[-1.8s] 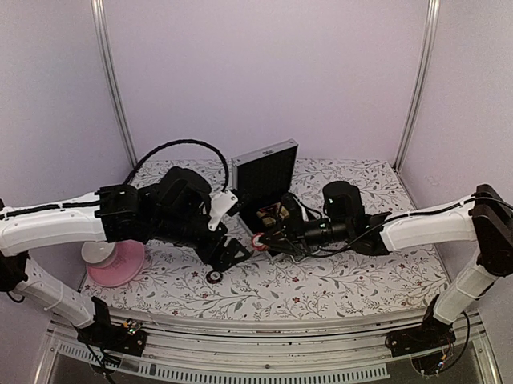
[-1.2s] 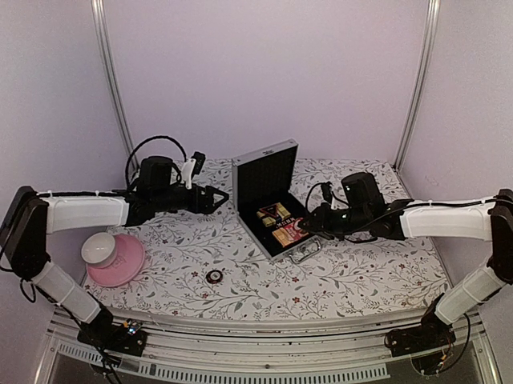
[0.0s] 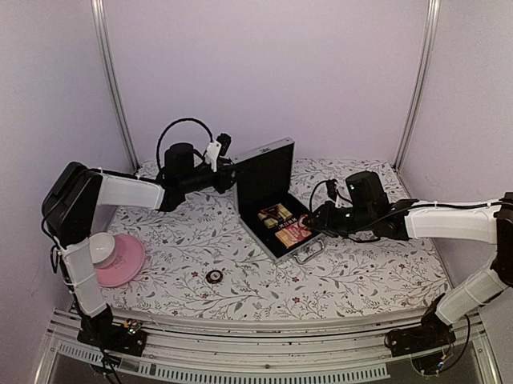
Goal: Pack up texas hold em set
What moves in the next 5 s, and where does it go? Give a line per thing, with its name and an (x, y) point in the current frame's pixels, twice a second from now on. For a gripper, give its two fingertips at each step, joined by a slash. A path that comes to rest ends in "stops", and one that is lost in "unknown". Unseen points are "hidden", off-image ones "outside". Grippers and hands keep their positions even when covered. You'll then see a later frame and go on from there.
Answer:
aluminum poker case: (273, 205) (283, 207) (299, 212) stops
red and white poker chips: (305, 222) (309, 222) (300, 233) (294, 237) hidden hidden hidden hidden hidden hidden hidden
robot's left gripper: (240, 166)/(246, 171) (248, 174)/(256, 177) (260, 193)/(271, 195) (258, 215)/(280, 220) (244, 214)/(268, 220) (231, 203)/(256, 208) (225, 203)/(250, 208) (226, 204)/(250, 209) (228, 208)/(251, 212) stops
robot's right gripper: (305, 221)/(309, 224) (308, 221)/(313, 224) (296, 236)/(301, 238) (291, 234)/(296, 236) (288, 238)/(293, 240) (285, 239)/(291, 241) (282, 239)/(291, 242) (279, 238)/(289, 242) (276, 238)/(287, 242) (275, 237)/(286, 242) (273, 232)/(286, 238)

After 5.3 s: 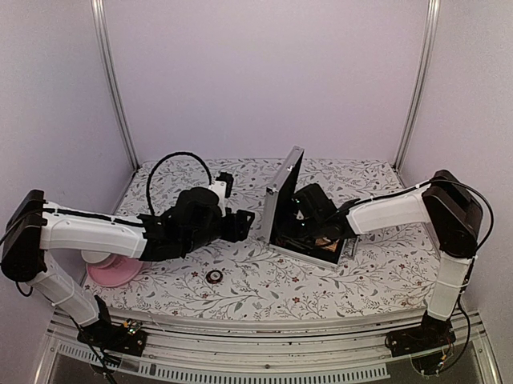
robot's left gripper: (230, 211)/(253, 215) (228, 214)/(251, 218) (218, 212)/(242, 217) (194, 233)/(217, 238) (191, 271)/(216, 269) (198, 283)/(223, 281) (207, 276)/(232, 276) (210, 273)/(231, 277) (211, 274)/(229, 279) stops
robot's right gripper: (275, 235)/(284, 239) (275, 236)/(286, 241) (279, 234)/(292, 239) (296, 220)/(315, 226) (317, 215)/(336, 220) (317, 222)/(336, 227) (316, 227)/(335, 232) (316, 229)/(334, 234) stops

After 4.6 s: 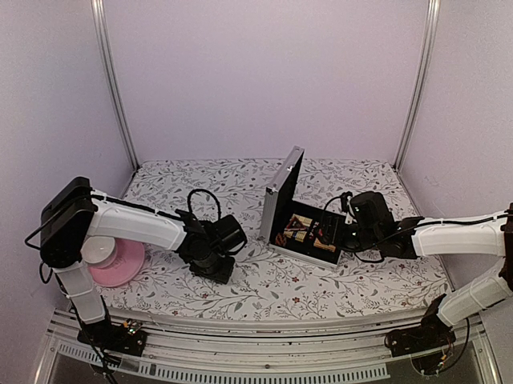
robot's left gripper: (214, 275)/(227, 279) (214, 276)/(227, 280) (213, 277)/(225, 281) (234, 272)/(245, 279) (261, 279)/(271, 289) (265, 280)/(274, 291) (265, 278)/(273, 289) (214, 232)/(238, 250) (159, 199)/(186, 203) (143, 203)/(169, 206) (136, 198)/(163, 200)
robot's right gripper: (315, 230)/(333, 236) (315, 232)/(333, 237) (311, 234)/(329, 241) (299, 245)/(311, 256) (285, 264)/(294, 276) (271, 277)/(277, 284) (265, 281)/(266, 282) (294, 241)/(295, 242) (297, 234)/(298, 235) (289, 237)/(291, 237) (286, 236)/(294, 240)

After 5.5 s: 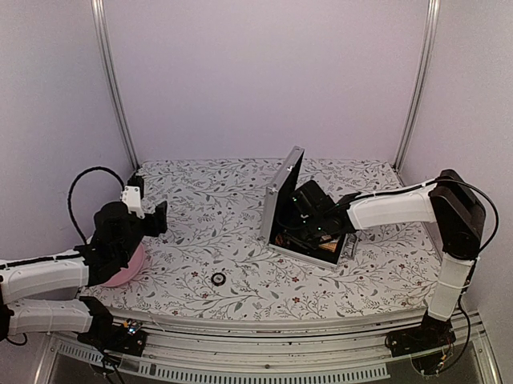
robot's left gripper: (140, 201)/(166, 204) (142, 203)/(168, 207) (142, 203)/(168, 207) (144, 204)/(169, 207) (201, 230)/(224, 233) (205, 264)/(228, 270) (209, 272)/(229, 278) (211, 277)/(227, 282) (212, 278)/(224, 282) (215, 276)/(226, 280) (236, 273)/(247, 278)
robot's right gripper: (284, 234)/(292, 238) (280, 236)/(288, 240) (279, 235)/(288, 240) (301, 224)/(317, 233) (324, 219)/(345, 226) (326, 229)/(347, 236) (322, 230)/(342, 236) (319, 232)/(340, 239) (319, 232)/(339, 239) (315, 235)/(334, 242) (300, 242)/(315, 252)

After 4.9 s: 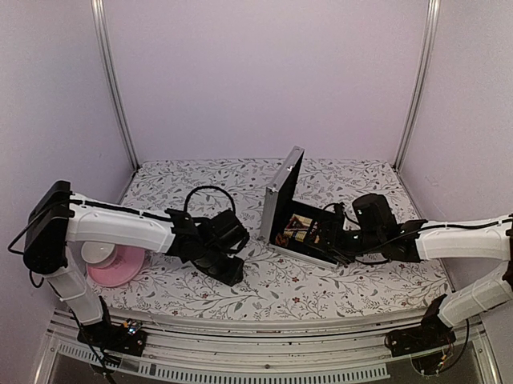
black poker chip: hidden hidden hidden hidden (299, 242) (300, 237) (289, 233) hidden hidden hidden hidden
robot's left gripper: (230, 274)/(241, 279) (262, 269)/(272, 275) (266, 269)/(276, 275) (266, 270)/(276, 277) (231, 231)/(250, 243) (160, 210)/(182, 214) (158, 209)/(179, 213) (161, 208)/(182, 213) (164, 207)/(186, 213) stops
robot's right gripper: (305, 240)/(320, 251) (282, 257)/(293, 268) (273, 268)/(280, 276) (269, 272)/(270, 273) (292, 245)/(293, 246) (305, 232)/(306, 233) (292, 234)/(293, 235) (288, 233)/(290, 234) (280, 234)/(288, 238) (277, 234)/(289, 240) (274, 235)/(286, 242)

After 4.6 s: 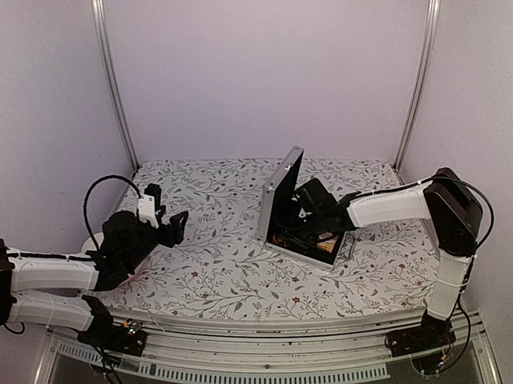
aluminum poker case: (297, 213) (297, 213) (295, 213) (294, 213) (294, 213) (292, 214) (286, 220) (285, 223) (285, 224) (289, 232) (293, 246)
red and white poker chips: (277, 238) (277, 238) (275, 238) (274, 238) (274, 238) (270, 237) (260, 236) (256, 237) (256, 237) (256, 237) hidden
dark red poker chips: (281, 241) (280, 241) (278, 240) (278, 239) (278, 239) (274, 239) (263, 239) (259, 240) (258, 240) (258, 240) hidden
black poker chip: hidden hidden hidden (281, 241) (281, 241) (276, 241) (264, 241) (260, 242) (260, 242) (260, 242) hidden
robot's left gripper: (165, 207)/(187, 213) (166, 207)/(188, 213) (167, 207)/(189, 213) (167, 208)/(189, 214) (166, 206)/(188, 212) (165, 206)/(187, 211) (165, 205)/(187, 211) (181, 175)/(202, 181) (238, 158)/(253, 159) (270, 194)/(279, 193) (281, 263)/(288, 267)
robot's right gripper: (277, 235)/(289, 241) (274, 236)/(286, 242) (272, 232)/(285, 240) (290, 229)/(307, 234) (297, 249)/(316, 250) (294, 261)/(312, 259) (262, 276)/(278, 271) (266, 252)/(285, 246) (337, 223)/(353, 229) (349, 216)/(361, 223) (351, 216)/(361, 223)

